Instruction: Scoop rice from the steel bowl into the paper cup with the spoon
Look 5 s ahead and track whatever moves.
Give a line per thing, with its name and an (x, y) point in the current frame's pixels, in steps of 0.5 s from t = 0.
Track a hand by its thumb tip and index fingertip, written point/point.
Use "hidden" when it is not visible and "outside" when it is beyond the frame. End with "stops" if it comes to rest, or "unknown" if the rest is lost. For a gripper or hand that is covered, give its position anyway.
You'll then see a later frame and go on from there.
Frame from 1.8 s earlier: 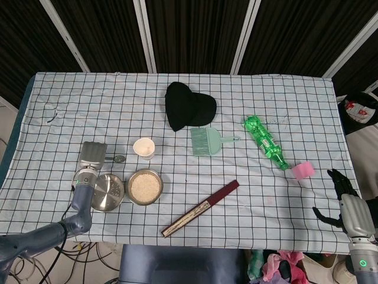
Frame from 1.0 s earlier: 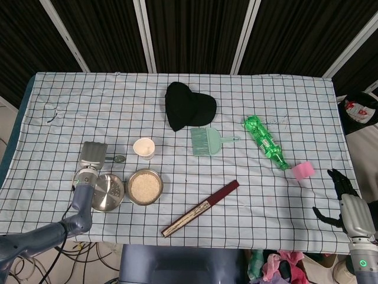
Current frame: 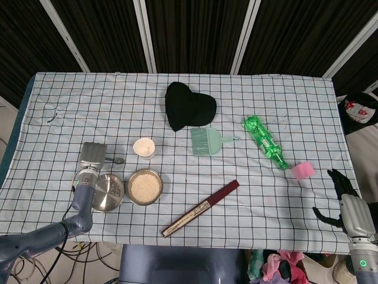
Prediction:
metal spoon: (108, 159) (109, 155) (114, 154) (125, 159) (136, 170) (139, 170) (141, 171) (143, 172) (143, 171) (144, 174) (144, 176)
left robot hand: (103, 155)/(100, 159) (106, 149)/(103, 154) (112, 146)/(108, 151) (126, 150)/(121, 155) (141, 159)/(134, 164) (146, 160)/(138, 165) (149, 162)/(141, 166) (151, 164)/(144, 167) (152, 165)/(144, 168) (152, 168)/(145, 171) (151, 170)/(144, 174)

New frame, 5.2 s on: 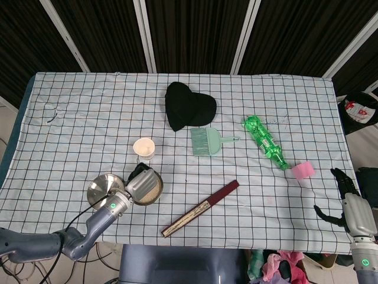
metal spoon: (142, 176) (141, 179) (142, 180) (142, 180) (142, 179) (142, 179) (137, 178) (133, 177) (131, 174) (133, 166) (133, 152)
left robot hand: (148, 169)/(141, 173) (148, 172)/(141, 176) (149, 173)/(142, 177) (146, 171)/(139, 176) (149, 169)/(141, 175) (149, 169)/(140, 174) (144, 167)/(135, 173) (138, 166)/(130, 172) (135, 163)/(128, 169) (136, 155)/(129, 162) (135, 140)/(129, 147)

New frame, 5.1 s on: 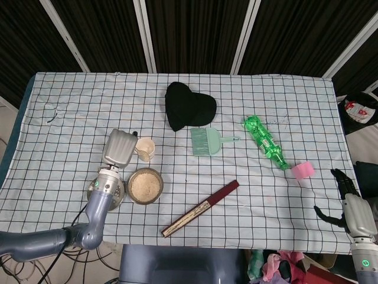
metal spoon: (133, 149) (127, 140) (128, 138) (130, 136) (138, 135) (147, 138) (148, 138) (145, 138) (143, 139) (140, 138) (124, 147)
left robot hand: (134, 137)/(128, 144) (128, 127)/(123, 136) (129, 125)/(124, 133) (132, 124)/(126, 132) (145, 126)/(137, 131) (156, 132)/(148, 134) (157, 133)/(149, 135) (154, 134)/(146, 136) (152, 135)/(144, 137) (148, 131)/(140, 134) (130, 134)/(121, 141)

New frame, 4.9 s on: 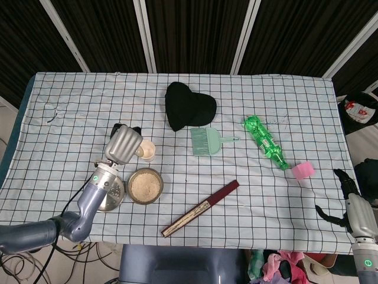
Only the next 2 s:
metal spoon: (131, 143) (105, 166) (97, 186) (97, 190) (98, 191)
left robot hand: (137, 130)/(128, 137) (109, 152)/(102, 160) (101, 173)/(94, 181) (99, 179)/(94, 187) (100, 180)/(94, 188)

